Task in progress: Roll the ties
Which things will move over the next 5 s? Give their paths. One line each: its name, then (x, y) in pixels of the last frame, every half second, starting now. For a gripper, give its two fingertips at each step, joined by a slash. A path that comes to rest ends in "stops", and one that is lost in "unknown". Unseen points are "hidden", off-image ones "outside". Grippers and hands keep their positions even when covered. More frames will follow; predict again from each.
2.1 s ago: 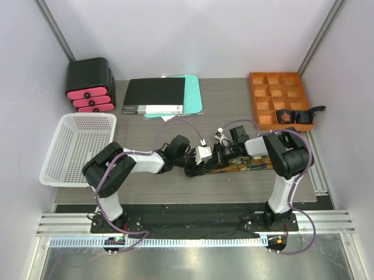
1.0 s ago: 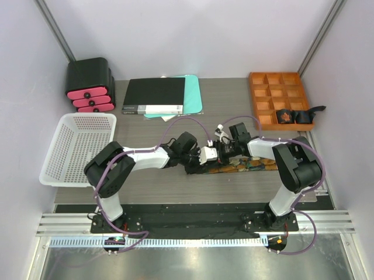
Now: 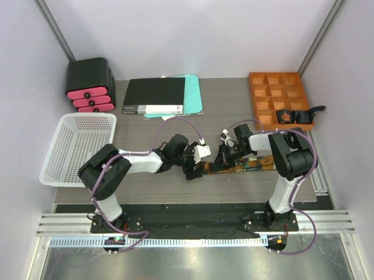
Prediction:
robot's left gripper: (199, 160)/(203, 175) (206, 167)/(207, 172) (202, 165)/(203, 170) (199, 168)/(199, 173) (199, 166)/(199, 171) (199, 166)/(199, 171) (199, 166)/(199, 171) (198, 163)/(199, 173) (196, 160)/(198, 173) (205, 165)/(206, 171) (204, 166)/(205, 170)
robot's right gripper: (211, 171)/(212, 171) (212, 168)/(214, 169) (215, 168)/(217, 169) (213, 167)/(215, 168) (211, 161)/(216, 164) (202, 162)/(206, 164) (203, 164)/(207, 166) (208, 166)/(208, 166) (213, 168)/(213, 168) (204, 169)/(204, 169) (207, 161)/(211, 163)

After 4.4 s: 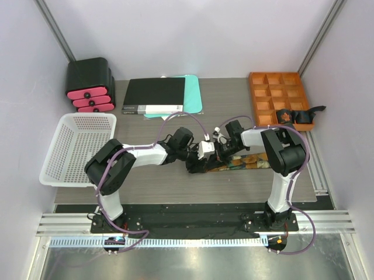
orange and green patterned tie: (243, 163) (243, 163) (242, 163) (241, 163) (238, 161) (236, 162) (236, 163) (236, 163) (235, 164) (232, 165) (227, 166)
robot's left gripper: (204, 163)/(206, 171) (204, 166)/(205, 170) (204, 166)/(205, 170) (202, 163)/(204, 172) (193, 155)/(197, 174) (201, 161)/(205, 176) (202, 167)/(203, 173) (202, 167)/(203, 173) (196, 161)/(199, 175) (189, 150)/(194, 171) (196, 162)/(199, 176)

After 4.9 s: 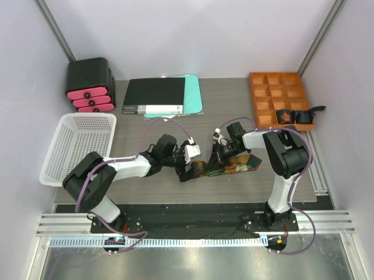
robot's left gripper: (194, 159)/(198, 176) (196, 168)/(197, 175) (195, 168)/(196, 175) (195, 166)/(196, 175) (193, 161)/(197, 176) (200, 161)/(204, 176) (203, 166)/(204, 171) (202, 165)/(203, 171) (201, 165)/(202, 171) stops
robot's right gripper: (206, 171)/(206, 171) (202, 169)/(203, 170) (200, 162)/(207, 164) (202, 167)/(202, 167) (210, 168)/(210, 168) (208, 168)/(208, 168) (207, 167)/(207, 168) (216, 163)/(219, 164) (215, 169)/(217, 170) (215, 168)/(216, 169) (205, 160)/(211, 162)

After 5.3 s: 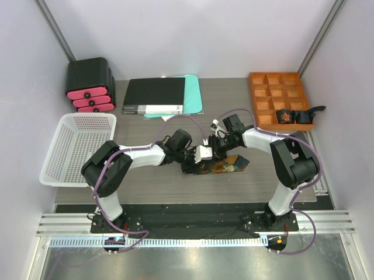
robot's left gripper: (198, 166)/(199, 172) (194, 158)/(197, 170) (202, 156)/(205, 171) (205, 164)/(206, 169) (199, 163)/(200, 168) (200, 161)/(201, 168) (194, 158)/(199, 171) (206, 155)/(209, 171) (209, 164)/(209, 170) (206, 162)/(207, 169) (203, 160)/(205, 172)
robot's right gripper: (201, 163)/(203, 164) (211, 164)/(211, 164) (213, 165)/(214, 165) (213, 163)/(215, 164) (209, 156)/(217, 160) (208, 162)/(209, 162) (213, 164)/(213, 165) (215, 168)/(215, 168) (212, 168)/(213, 169) (212, 159)/(220, 162) (213, 164)/(213, 164)

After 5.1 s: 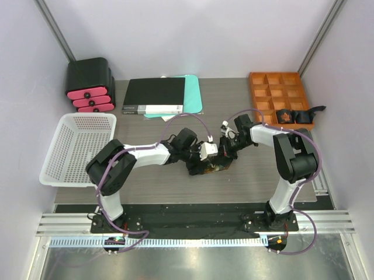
orange and green patterned tie: (215, 164) (217, 163) (215, 164) (214, 166) (214, 165) (213, 164) (213, 165) (218, 158) (252, 114) (271, 112) (267, 114)
robot's left gripper: (202, 160)/(204, 173) (205, 155)/(208, 170) (210, 162)/(211, 169) (205, 165)/(206, 172) (206, 165)/(207, 171) (206, 165)/(207, 171) (206, 165)/(207, 172) (190, 153)/(197, 169) (183, 152)/(191, 170) (180, 155)/(190, 171) (178, 157)/(188, 173)
robot's right gripper: (214, 164)/(214, 164) (218, 167)/(218, 167) (216, 167)/(216, 167) (221, 158)/(230, 162) (216, 158)/(228, 166) (211, 161)/(219, 165) (214, 161)/(215, 161) (220, 158)/(220, 158) (264, 103)/(265, 103) (273, 109)/(274, 108) (269, 109)/(270, 109)

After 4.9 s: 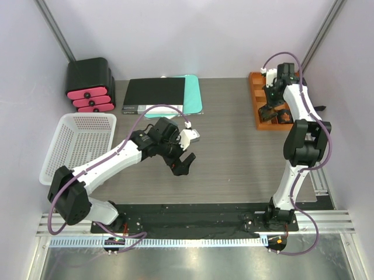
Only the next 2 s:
robot's left gripper: (179, 157)/(188, 173) (177, 159)/(187, 174) (172, 156)/(184, 169) (152, 132)/(167, 138) (131, 144)/(149, 146)
robot's right gripper: (270, 108)/(270, 107) (270, 114)/(270, 113) (264, 109)/(275, 107) (259, 89)/(280, 87) (246, 138)/(263, 139)

